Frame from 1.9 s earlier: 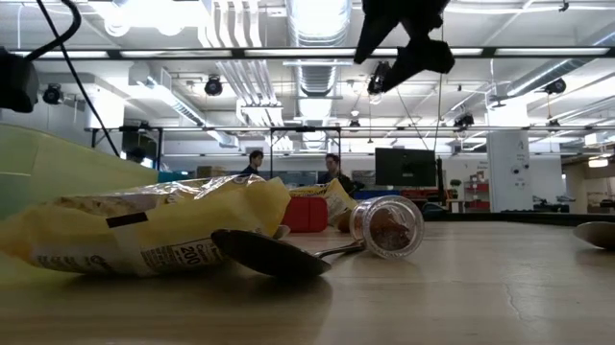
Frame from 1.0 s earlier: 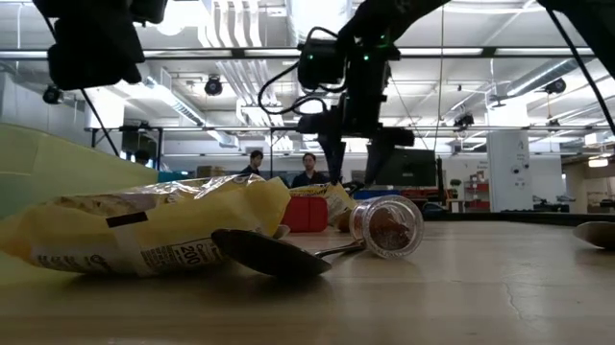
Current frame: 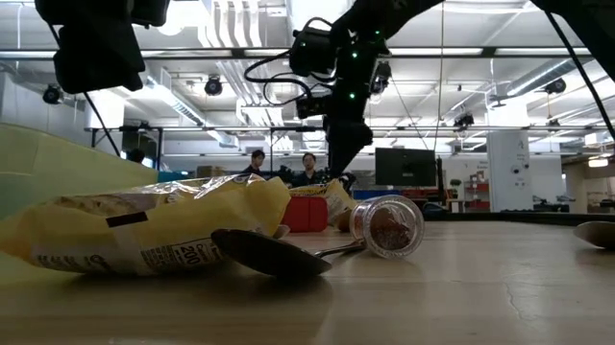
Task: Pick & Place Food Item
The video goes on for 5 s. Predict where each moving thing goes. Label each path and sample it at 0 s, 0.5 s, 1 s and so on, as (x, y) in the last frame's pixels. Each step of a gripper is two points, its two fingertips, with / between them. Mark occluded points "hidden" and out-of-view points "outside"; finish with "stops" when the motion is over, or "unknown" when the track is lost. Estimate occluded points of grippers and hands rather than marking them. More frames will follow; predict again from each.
yellow and white snack packet: (319, 204) (319, 204) (320, 206) (321, 206) (336, 174) (324, 121) (338, 56) (341, 13) (329, 4) (317, 0) (309, 0)
robot's left gripper: (139, 88)/(140, 70) (139, 88)/(140, 70) (142, 89)/(144, 72) (142, 89)/(144, 72) (144, 90)/(146, 73) (185, 69)/(190, 58) (228, 56)/(238, 23) (266, 10)/outside outside outside outside
robot's right gripper: (336, 174)/(334, 163) (327, 188)/(324, 174) (330, 190)/(329, 184) (333, 188)/(333, 187) (332, 138)/(332, 138) (326, 75)/(326, 75) (340, 3)/(340, 3) outside outside outside outside

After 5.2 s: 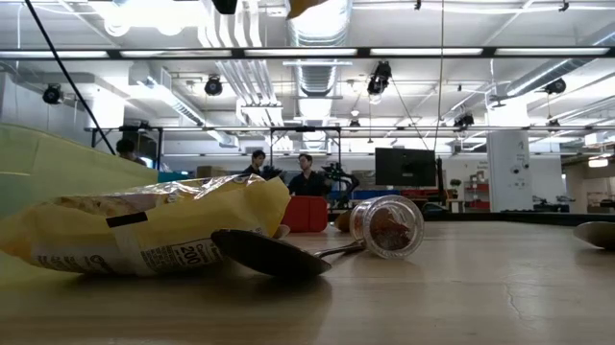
yellow and white snack packet: (307, 0) (281, 11) (226, 58) (178, 97) (152, 103) (129, 129) (113, 165) (111, 182) stops
robot's left gripper: outside outside (214, 23)/(214, 23) (173, 54)/(173, 54) (159, 54)/(159, 54) (142, 74)/(142, 74) (121, 138)/(121, 138) (85, 162)/(85, 162) (66, 160)/(94, 149) (122, 120)/(144, 96) (149, 106)/(168, 77)
robot's right gripper: outside outside outside outside outside outside outside outside outside (434, 31)/(438, 68) (600, 146)/(539, 157)

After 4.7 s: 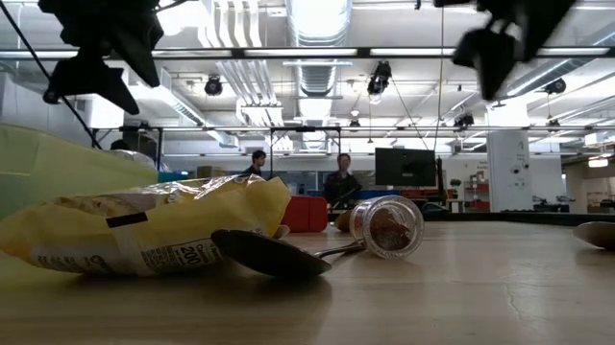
spoon with light wooden handle: (611, 236) (611, 236) (611, 236) (611, 236) (611, 236) (598, 235) (550, 163) (528, 227) (525, 240) stops
robot's left gripper: (138, 113)/(157, 87) (159, 98)/(177, 66) (161, 96)/(182, 63) (161, 96)/(181, 64) (160, 97)/(181, 64) (160, 97)/(180, 64) (193, 82)/(212, 48) (231, 79)/(248, 41) (226, 84)/(242, 46) (225, 84)/(241, 45) (222, 88)/(239, 49)
robot's right gripper: (518, 62)/(485, 96) (611, 181)/(545, 180) outside/(567, 217) outside/(590, 222) outside/(592, 243) (613, 245)/(607, 244) (568, 169)/(564, 169) (488, 97)/(488, 97) (536, 158)/(532, 160) (543, 233)/(510, 228) (520, 253)/(513, 251)

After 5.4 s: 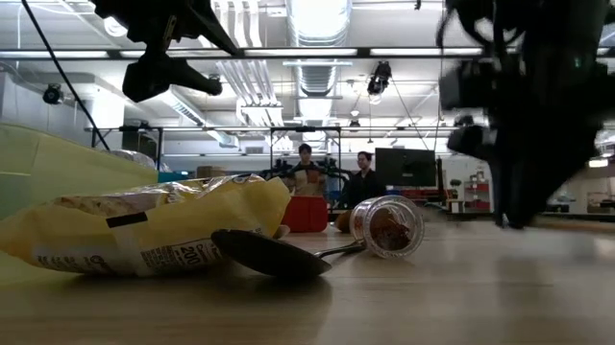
spoon with light wooden handle: (517, 219) (479, 95) (436, 28) hidden hidden hidden hidden hidden hidden (46, 2) (39, 27)
robot's left gripper: (219, 91)/(236, 54) (222, 88)/(239, 50) (243, 62)/(257, 19) (269, 6)/outside outside outside outside outside outside outside outside
robot's right gripper: (513, 230)/(509, 229) (460, 100)/(458, 102) (429, 41)/(427, 45) outside outside outside outside outside outside outside outside/(384, 11)

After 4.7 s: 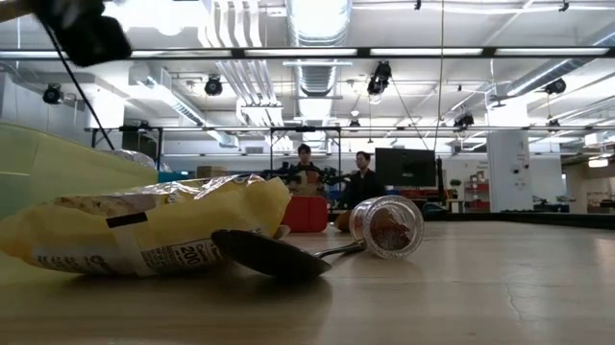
spoon with light wooden handle: (46, 2) (34, 43) hidden hidden hidden (48, 146) (31, 113) (15, 123) hidden hidden hidden
light green plastic container: (58, 192) (58, 192) (58, 192) (40, 190) (40, 190) (51, 191) stops
robot's left gripper: (54, 24)/(49, 18) outside outside outside outside outside outside outside outside outside outside
robot's right gripper: outside (384, 3)/(388, 20) outside/(387, 16) outside/(387, 16) outside/(386, 15) outside/(385, 15) outside/(385, 15) outside/(386, 14) stops

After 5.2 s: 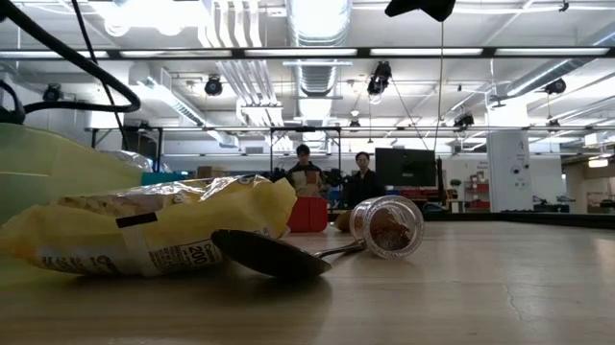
robot's left gripper: outside outside outside outside outside (54, 125)/(59, 84) (108, 142)/(105, 114) (104, 147)/(98, 123) (107, 147)/(96, 122) (112, 147)/(93, 125) (112, 150)/(85, 131)
robot's right gripper: outside/(388, 14) outside/(390, 16) outside/(391, 17) outside/(391, 18) outside/(395, 14) (394, 55)/(415, 77) (372, 115)/(410, 133) (376, 166)/(415, 179) (351, 139)/(419, 167) (334, 180)/(415, 205) (345, 232)/(428, 233)

